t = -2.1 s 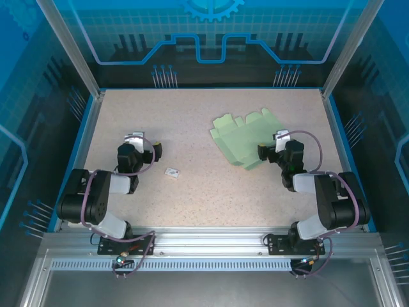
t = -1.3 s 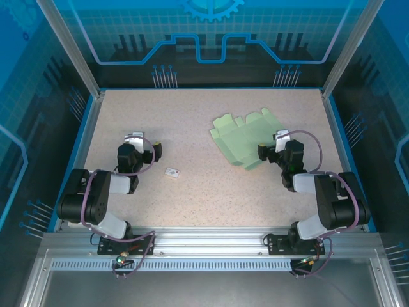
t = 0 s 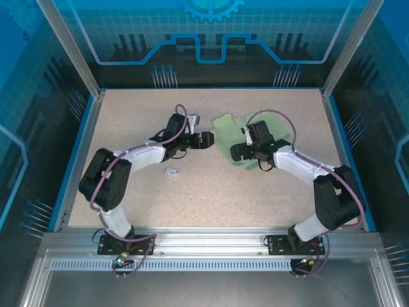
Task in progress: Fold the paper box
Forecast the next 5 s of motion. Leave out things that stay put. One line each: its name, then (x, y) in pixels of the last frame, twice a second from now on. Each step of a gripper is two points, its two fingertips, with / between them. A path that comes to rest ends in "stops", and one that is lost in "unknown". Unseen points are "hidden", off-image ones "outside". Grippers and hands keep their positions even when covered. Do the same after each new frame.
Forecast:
light green paper box: (249, 138) (249, 138) (249, 138) (251, 138) (251, 134) (241, 129) (223, 123) (214, 119) (225, 130) (227, 129) (228, 132)
robot's left gripper: (198, 139)/(212, 139) (207, 136)/(218, 136) (210, 136)/(218, 136) (214, 135)/(218, 135) (217, 133)/(217, 133) (213, 111)/(214, 111) (204, 106)/(204, 106) (200, 101)/(200, 101) (205, 106)/(205, 106) (205, 108)/(206, 112) (200, 116)/(204, 128)
robot's right gripper: (235, 152)/(255, 148) (236, 150)/(255, 147) (238, 152)/(257, 148) (238, 152)/(257, 148) (238, 153)/(258, 148) (235, 135)/(253, 126) (234, 118)/(251, 104) (223, 123)/(235, 98) (223, 118)/(227, 107) (231, 118)/(231, 118) (240, 120)/(240, 119)

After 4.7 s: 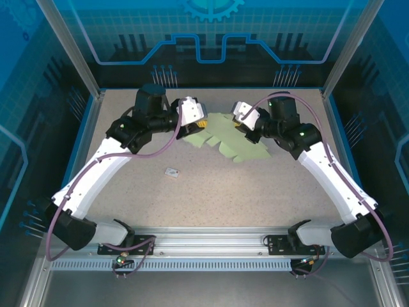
light green paper box: (228, 135) (229, 131) (227, 126) (225, 118) (225, 115) (225, 113) (226, 123) (227, 130) stops
robot's left gripper: (203, 112)/(206, 122) (194, 117)/(199, 132) (166, 104)/(182, 118) (178, 102)/(190, 110) (188, 97)/(193, 100) (192, 95)/(192, 95) (193, 111)/(193, 111) (196, 115)/(196, 115) (196, 118)/(196, 118) (197, 118)/(197, 118) (195, 112)/(200, 123)
robot's right gripper: (236, 122)/(236, 122) (240, 120)/(241, 119) (243, 117)/(243, 117) (249, 110)/(249, 110) (248, 105)/(249, 105) (249, 105)/(249, 104) (251, 120)/(263, 111) (250, 117)/(261, 102) (240, 115)/(245, 102) (241, 111)/(242, 111) (245, 117)/(245, 117)

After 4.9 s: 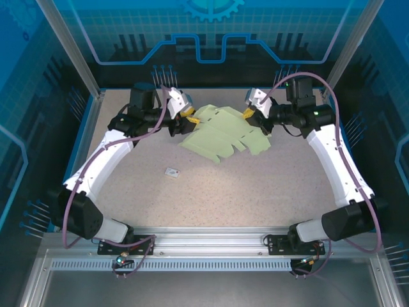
light green paper box: (226, 132) (223, 131) (222, 131) (222, 133) (223, 142) (224, 152) (224, 154) (224, 156) (228, 161) stops
robot's left gripper: (196, 112)/(199, 122) (198, 111)/(202, 123) (203, 114)/(204, 116) (205, 118)/(205, 118) (205, 125)/(206, 125) (207, 135)/(207, 135) (209, 135)/(209, 135) (206, 135)/(208, 135) (192, 137)/(200, 137) (213, 155)/(221, 158) (215, 162)/(223, 164)
robot's right gripper: (243, 117)/(243, 116) (248, 116)/(248, 116) (247, 114)/(248, 114) (247, 115)/(247, 115) (242, 119)/(242, 119) (242, 129)/(242, 129) (244, 131)/(244, 131) (242, 131)/(242, 130) (245, 143)/(246, 143) (246, 140)/(246, 140) (247, 138)/(247, 137)

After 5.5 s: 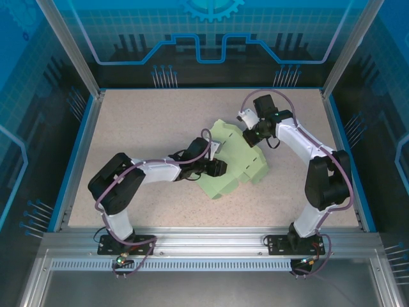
robot's left gripper: (218, 166)/(225, 168) (220, 165)/(227, 168) (221, 164)/(227, 167) (222, 164)/(228, 166) (222, 163)/(228, 165) (222, 163)/(228, 165) (221, 161)/(229, 163) (206, 148)/(214, 149) (196, 145)/(204, 144) (193, 143)/(202, 142) (198, 141)/(205, 140)
robot's right gripper: (247, 138)/(247, 138) (248, 137)/(248, 137) (248, 137)/(248, 137) (248, 137)/(248, 137) (239, 140)/(239, 140) (238, 140)/(238, 140) (243, 134)/(243, 134) (243, 133)/(243, 133) (242, 131)/(242, 131) stops

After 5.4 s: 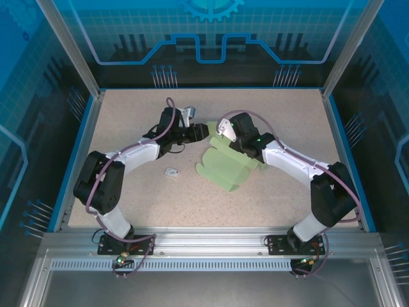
robot's left gripper: (203, 133)/(209, 131) (210, 140)/(217, 141) (210, 146)/(218, 148) (208, 145)/(216, 147) (210, 143)/(218, 146) (210, 132)/(218, 134) (219, 120)/(226, 122) (223, 129)/(229, 130) (226, 131)/(232, 132) (206, 136)/(213, 137) (206, 143)/(213, 144)

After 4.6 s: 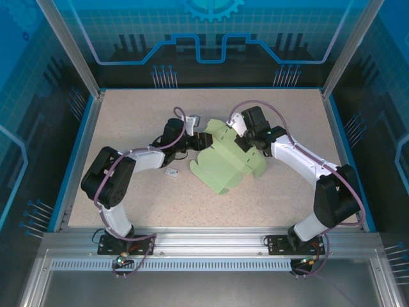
light green paper box: (228, 157) (229, 158) (229, 158) (230, 159) (231, 158) (232, 159) (234, 160) stops
robot's left gripper: (205, 137)/(213, 138) (207, 142)/(215, 143) (213, 141)/(220, 143) (220, 147)/(227, 150) (216, 149)/(223, 151) (196, 136)/(204, 137) (187, 128)/(196, 127) (191, 127)/(200, 126) (200, 133)/(208, 133) (206, 141)/(213, 142) (205, 140)/(212, 142)

